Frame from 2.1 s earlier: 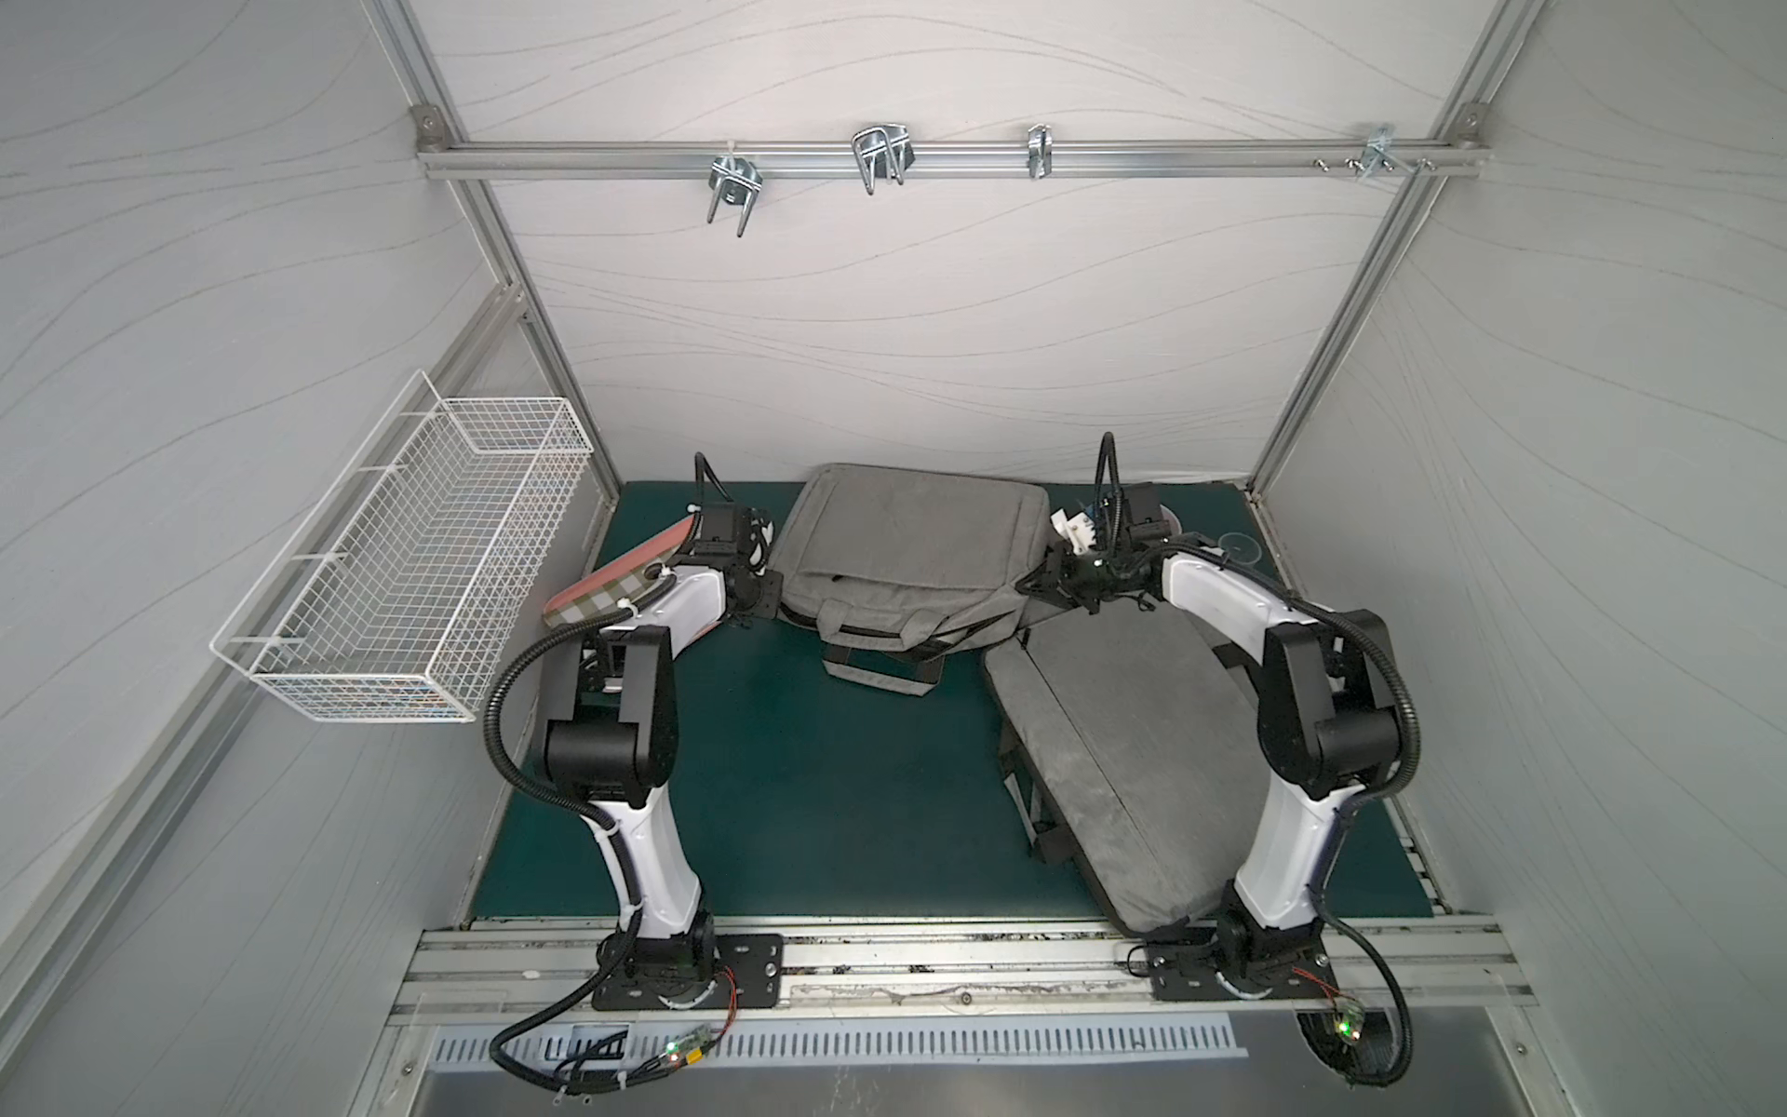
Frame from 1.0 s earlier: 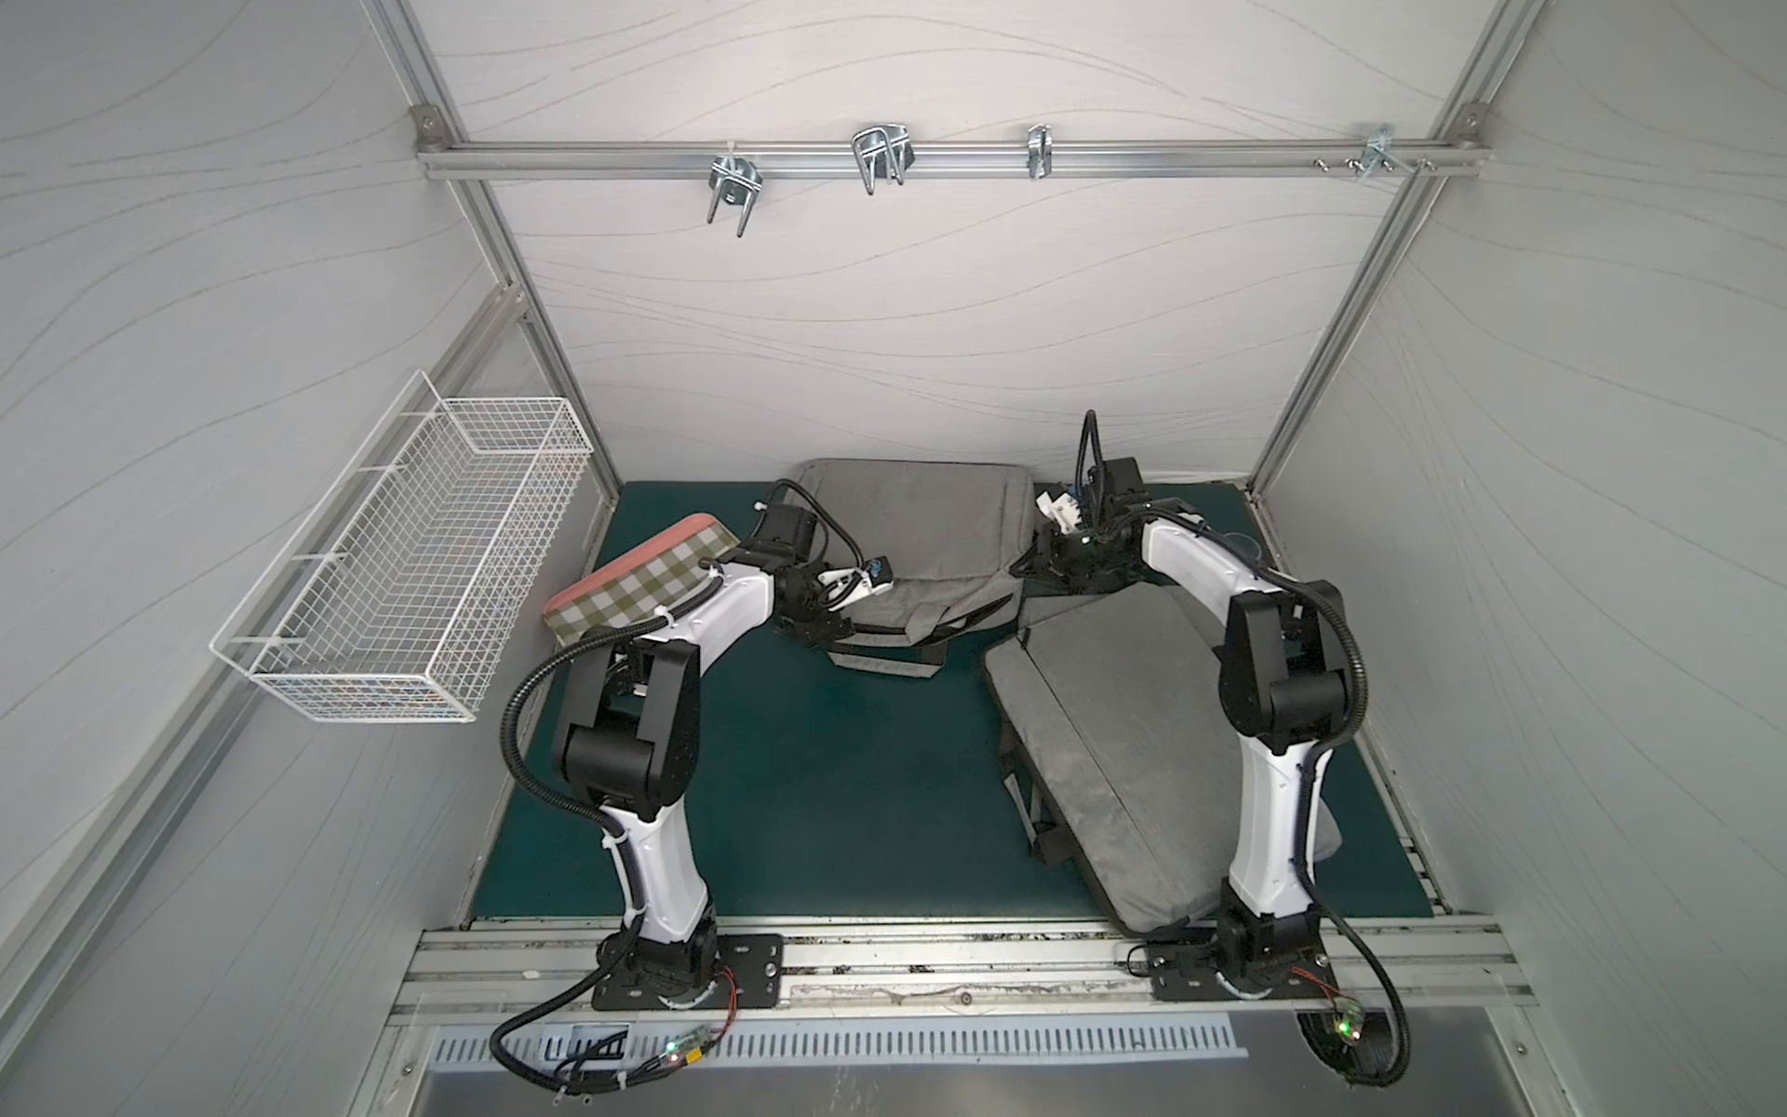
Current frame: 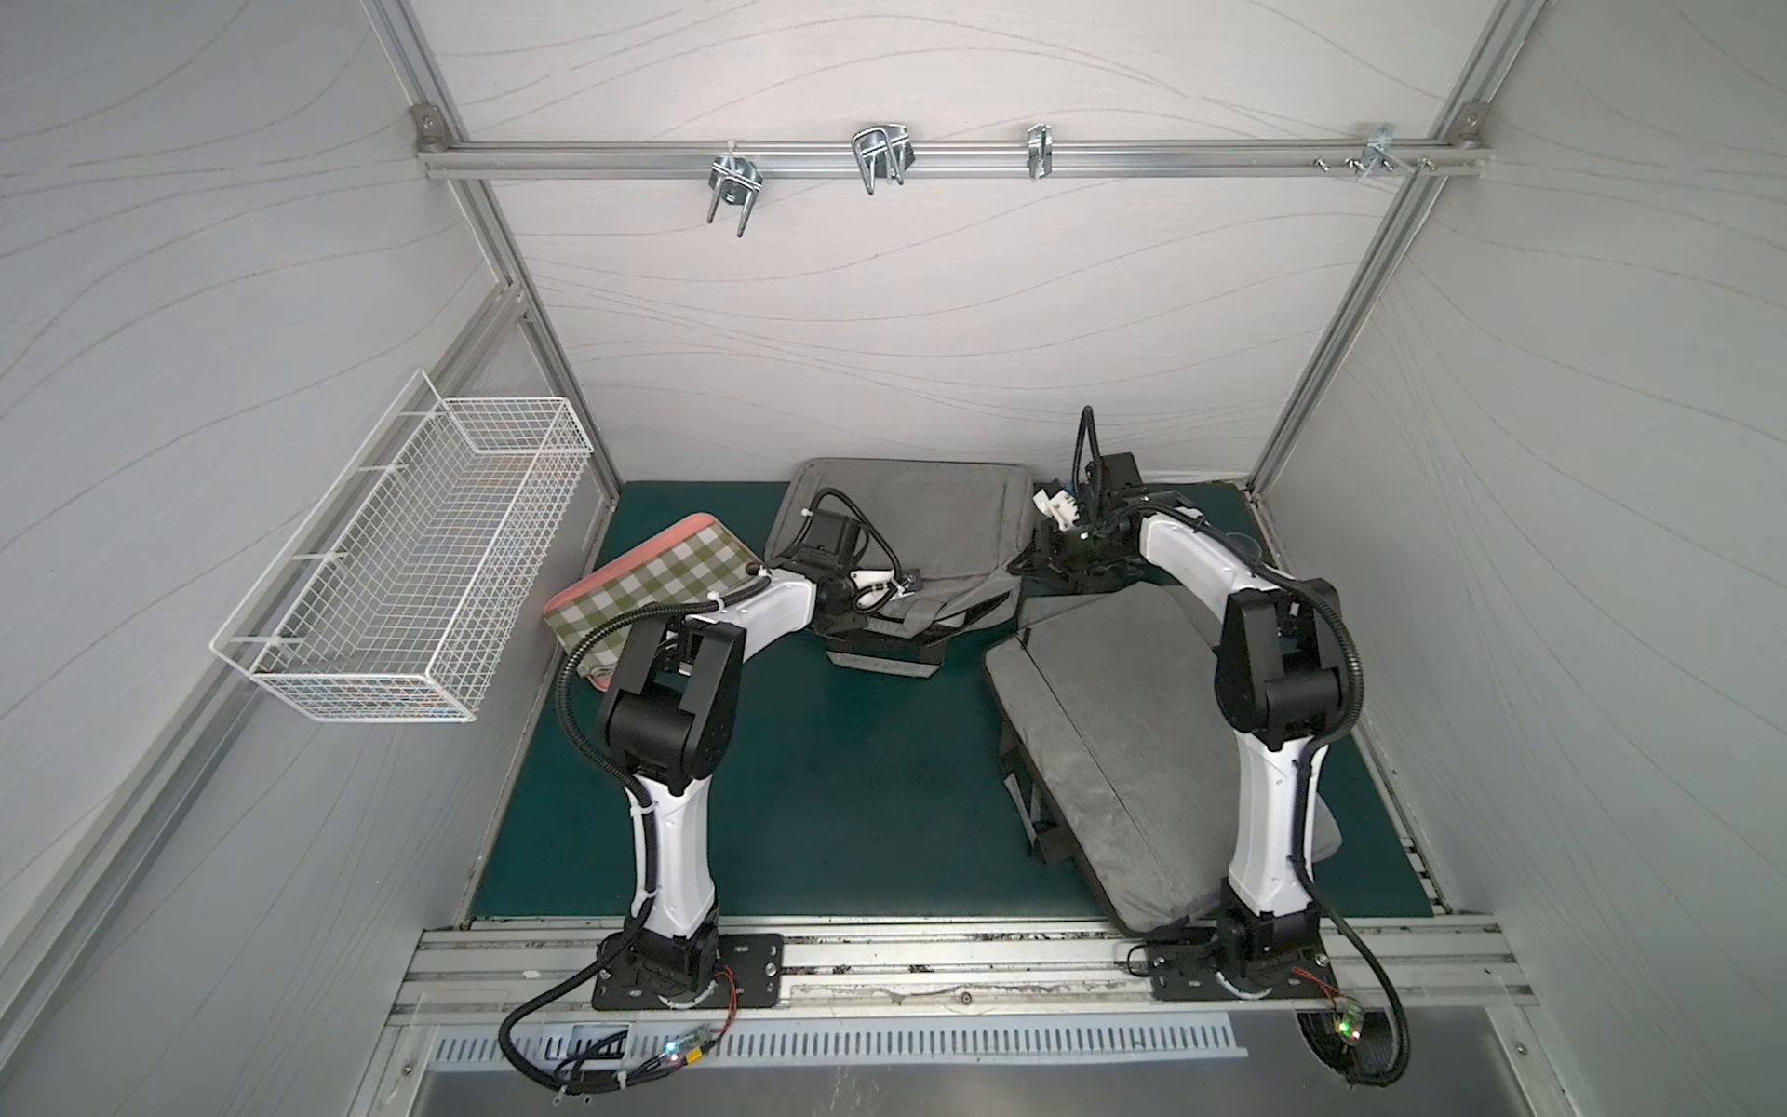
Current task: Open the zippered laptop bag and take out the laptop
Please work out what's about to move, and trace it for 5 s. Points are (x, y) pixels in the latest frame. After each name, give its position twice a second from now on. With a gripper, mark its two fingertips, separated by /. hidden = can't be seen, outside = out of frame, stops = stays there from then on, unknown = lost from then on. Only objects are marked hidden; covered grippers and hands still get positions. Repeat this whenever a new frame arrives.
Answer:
robot's left gripper: (855, 590)/(858, 604) (856, 570)/(857, 571) (857, 539)/(858, 540) (858, 537)/(859, 537) (867, 543)/(868, 544) (871, 546)/(871, 547) stops
robot's right gripper: (1007, 569)/(1008, 570) (1002, 571)/(1016, 580) (1027, 563)/(1053, 583) (966, 611)/(986, 638) (913, 609)/(922, 631) (897, 599)/(903, 621) (896, 591)/(900, 610) (905, 573)/(907, 590) (918, 556)/(919, 574) (912, 533)/(911, 553) (909, 536)/(909, 545)

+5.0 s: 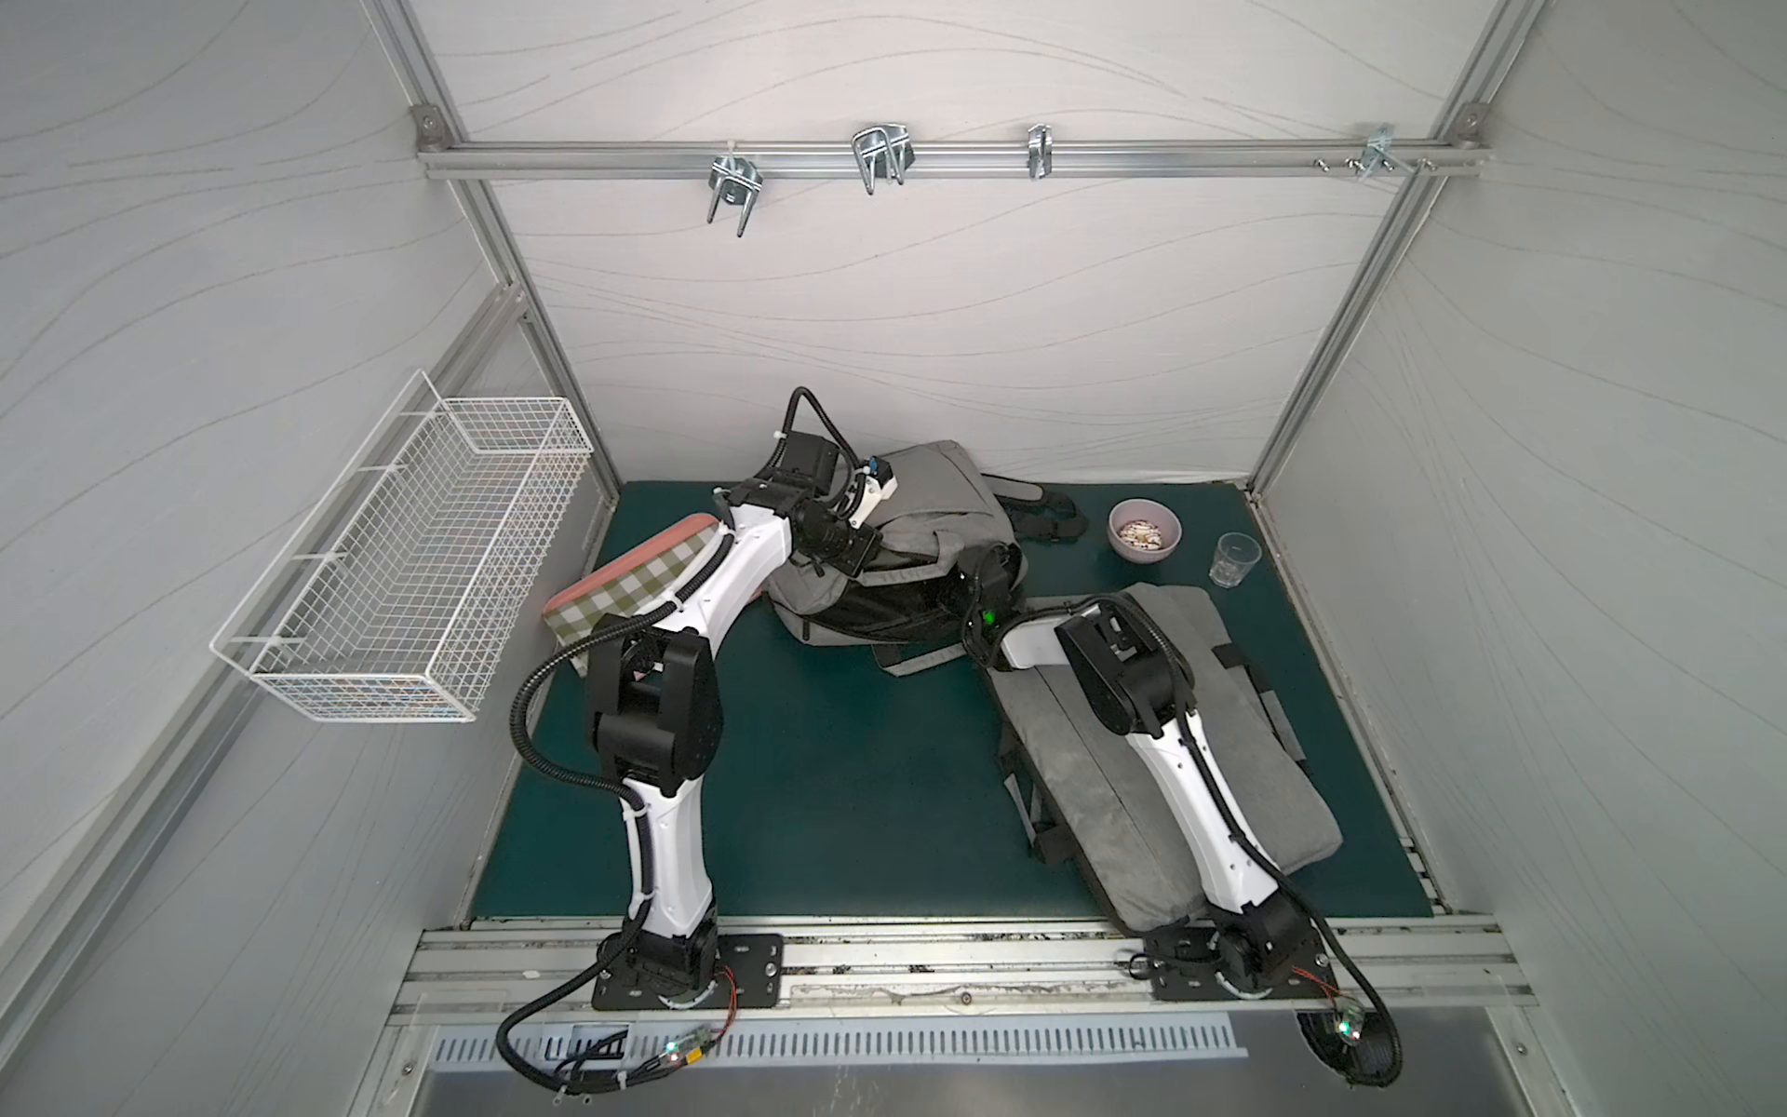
silver laptop: hidden hidden (902, 567) (923, 598) (961, 626) (1005, 656) (988, 690) (966, 732) (919, 762) (846, 762) (790, 780)
robot's left gripper: (879, 553)/(879, 554) (878, 553)/(879, 553) (881, 559)/(882, 559) (881, 563)/(881, 564) (877, 565)/(878, 566) (871, 572)/(872, 573) (862, 581)/(863, 581) (852, 579)/(863, 592) (827, 527)/(864, 549) (816, 589)/(860, 593) (791, 638)/(836, 632)
robot's right gripper: (909, 536)/(909, 545) (917, 548)/(918, 554) (931, 571)/(932, 576) (951, 603)/(953, 608) (1006, 625)/(1008, 630) (1059, 651)/(1060, 655) (1052, 673)/(1054, 677) (1022, 707)/(1023, 709) (965, 729)/(967, 731) (893, 724)/(895, 727) (841, 745)/(845, 749)

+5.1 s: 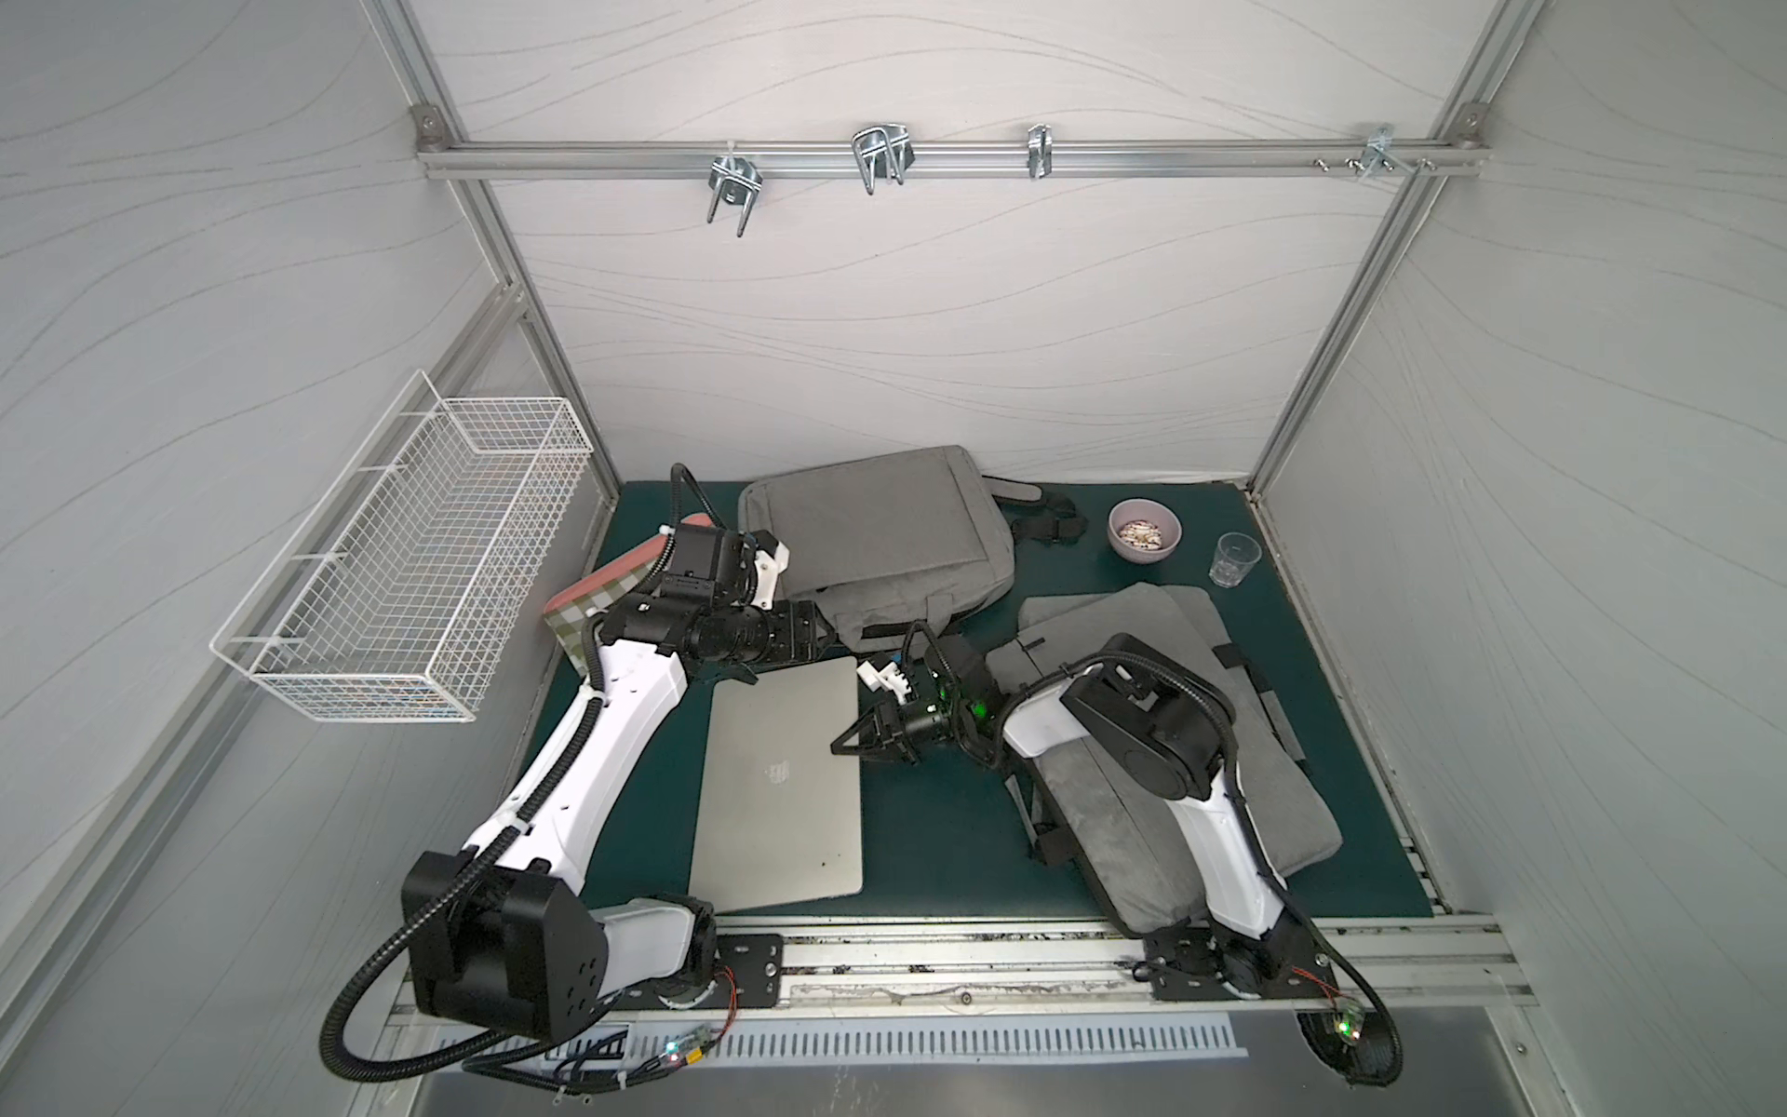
robot's left gripper: (788, 641)/(833, 635) (790, 639)/(835, 633) (785, 636)/(829, 627) (747, 616)/(788, 595) (749, 603)/(786, 581) (763, 606)/(784, 592) (779, 598)/(779, 598) (800, 611)/(800, 611) (866, 665)/(866, 665) (894, 691)/(911, 680) (846, 657)/(877, 640)
robot's right gripper: (832, 751)/(835, 755) (818, 755)/(824, 761) (836, 757)/(852, 767) (892, 662)/(927, 686) (903, 615)/(939, 654) (892, 610)/(923, 651) (886, 600)/(904, 630) (907, 604)/(912, 613) (951, 596)/(955, 602) (975, 562)/(979, 565) (973, 564)/(978, 566)

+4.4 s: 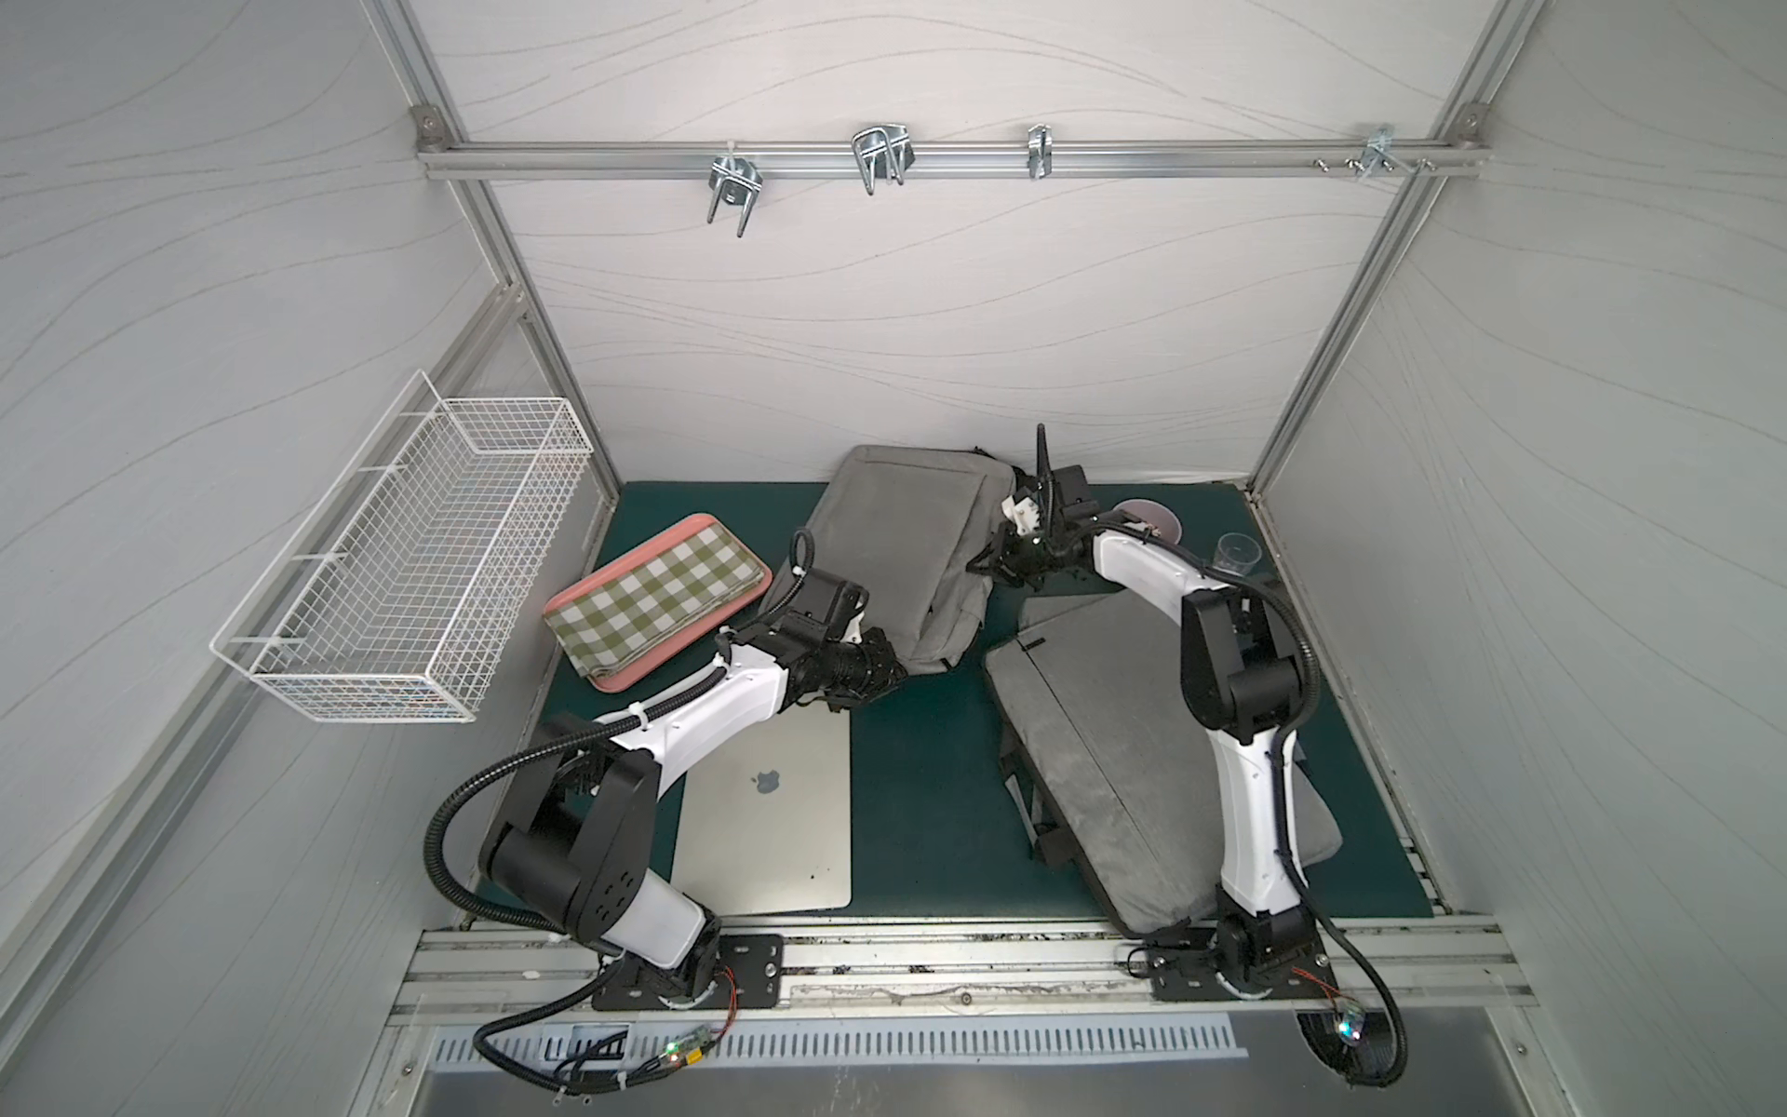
grey laptop bag with dark trim: (1153, 757) (1153, 757) (1153, 757) (1153, 757) (1153, 757) (1153, 757) (1153, 757) (1153, 757) (1158, 754) (1154, 749) (1088, 717)
robot's left gripper: (898, 682)/(908, 676) (863, 666)/(894, 650) (821, 656)/(852, 639) (829, 657)/(859, 640) (823, 636)/(854, 621) (865, 623)/(897, 610) (967, 688)/(999, 677) (992, 699)/(1021, 686) (1014, 677)/(1015, 677) (1016, 652)/(1016, 652) (942, 620)/(942, 620)
robot's right gripper: (970, 565)/(975, 569) (975, 563)/(980, 565) (953, 559)/(969, 564) (951, 542)/(995, 551) (1025, 514)/(1078, 525) (1088, 624)/(1152, 641) (1112, 667)/(1177, 686) (1114, 682)/(1177, 708) (1125, 693)/(1186, 727) (1157, 714)/(1219, 762) (1160, 715)/(1222, 765)

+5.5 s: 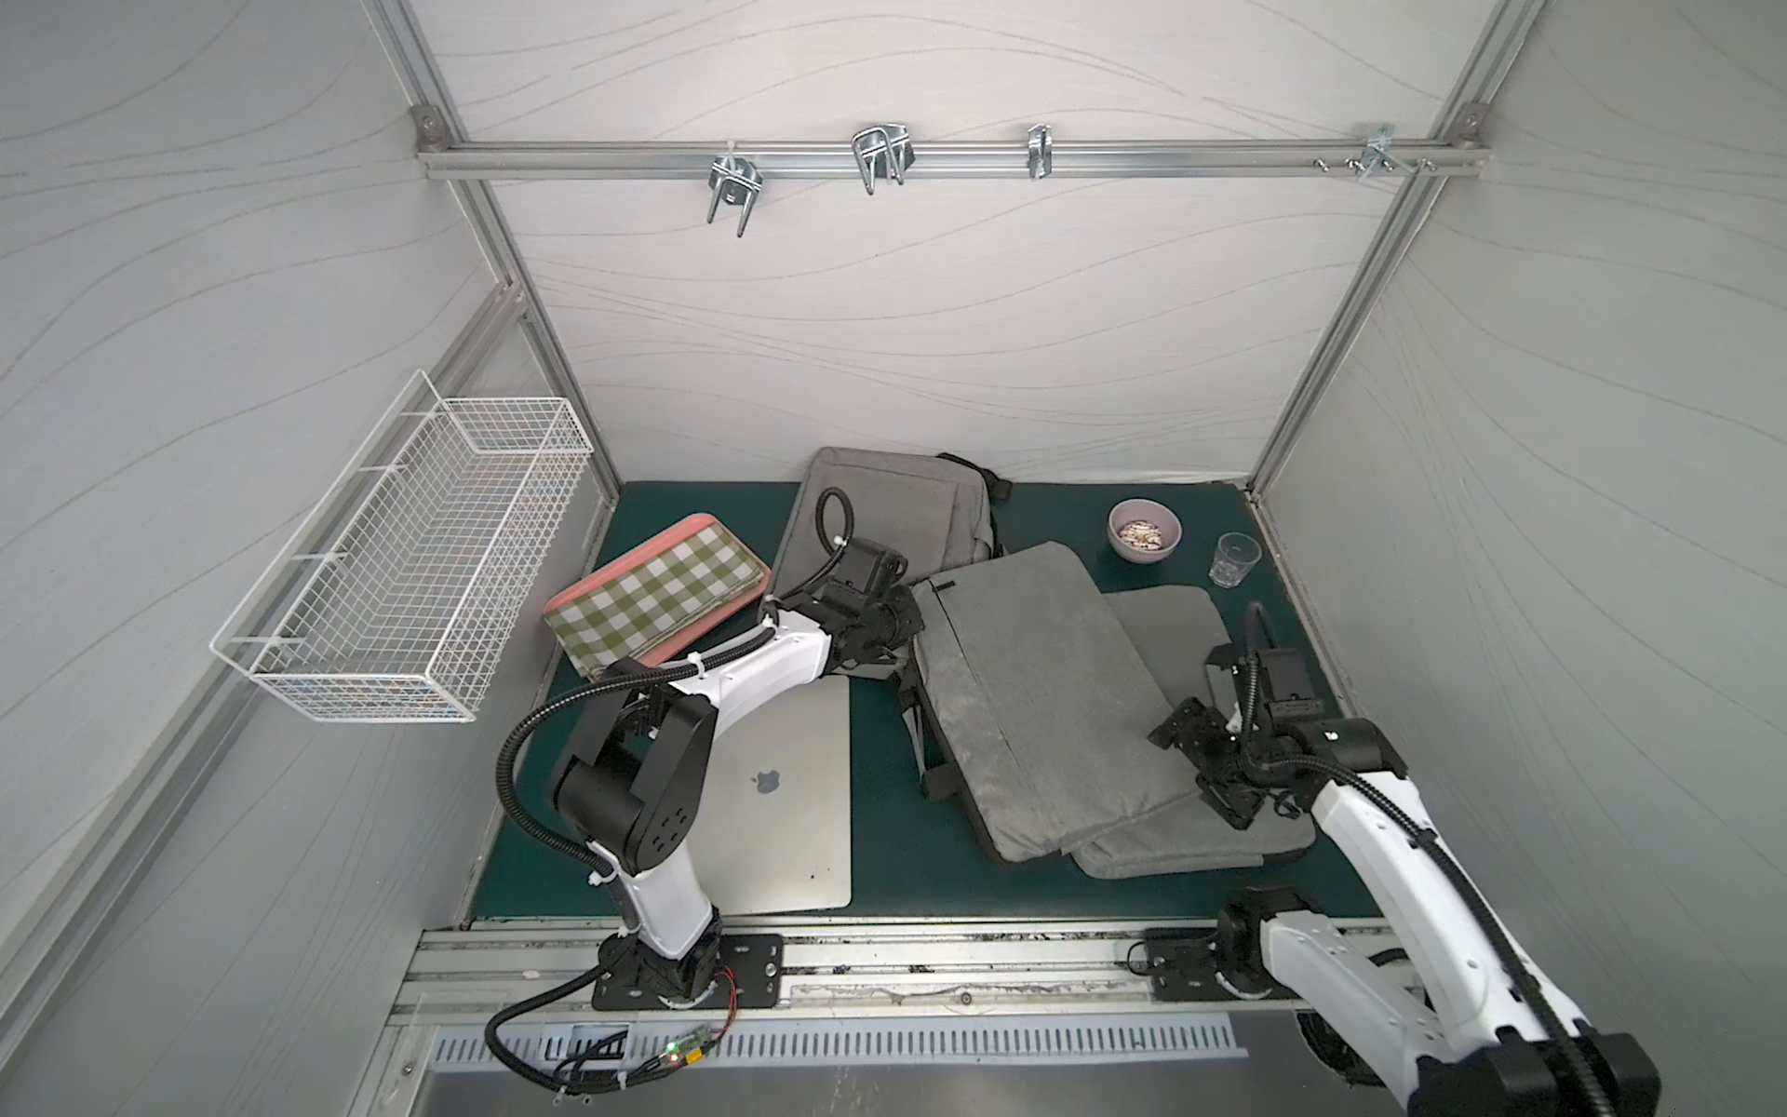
grey laptop bag with dark trim: (1053, 701) (1050, 701) (1041, 698) (1033, 667) (991, 630) (983, 612) stops
robot's left gripper: (908, 620)/(908, 620) (906, 623)/(906, 623) (901, 626)/(901, 626) (891, 637)/(891, 637) (873, 670)/(873, 670) (887, 686)/(898, 679) (849, 682)/(882, 671) (796, 626)/(825, 616) (802, 620)/(827, 613) (796, 622)/(821, 619) (802, 640)/(821, 644)
robot's right gripper: (1152, 738)/(1199, 794) (1112, 772)/(1143, 816) (1125, 780)/(1127, 783) (1157, 709)/(1160, 713) (1111, 606)/(1115, 608) (1093, 575)/(1097, 576) (1091, 553)/(1129, 559) (989, 621)/(1025, 599) (911, 720)/(929, 669) (914, 682)/(920, 660) (937, 660)/(939, 656)

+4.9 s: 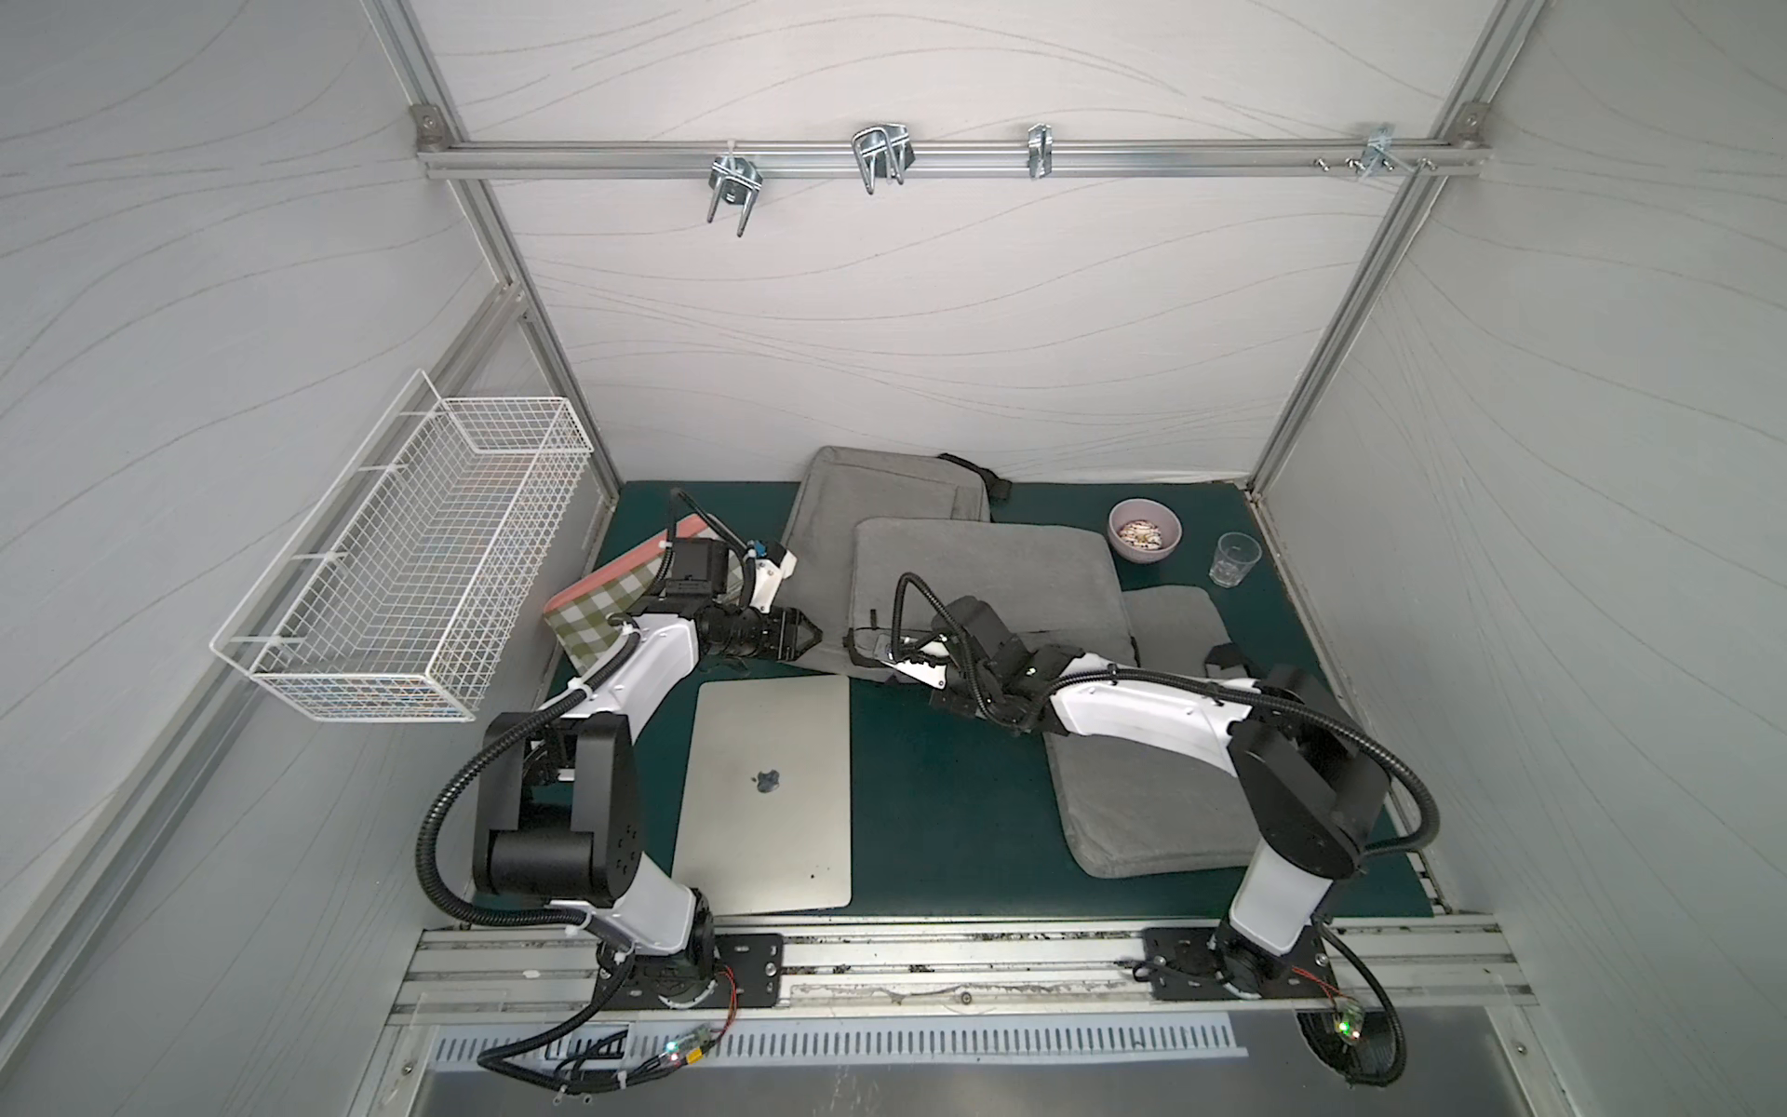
robot's left gripper: (798, 635)/(819, 637) (832, 651)/(849, 660) (849, 644)/(862, 654) (858, 636)/(868, 647) (865, 632)/(870, 639) (869, 636)/(869, 636) (844, 626)/(857, 641) (865, 617)/(875, 633) (882, 617)/(887, 627) stops
robot's right gripper: (928, 662)/(930, 658) (946, 658)/(948, 654) (946, 658)/(947, 654) (946, 649)/(948, 645) (947, 648)/(948, 644) (947, 645)/(949, 642) (952, 640)/(953, 637) (955, 643)/(957, 640) (961, 638)/(962, 635) (962, 626)/(964, 623) (963, 621)/(965, 618)

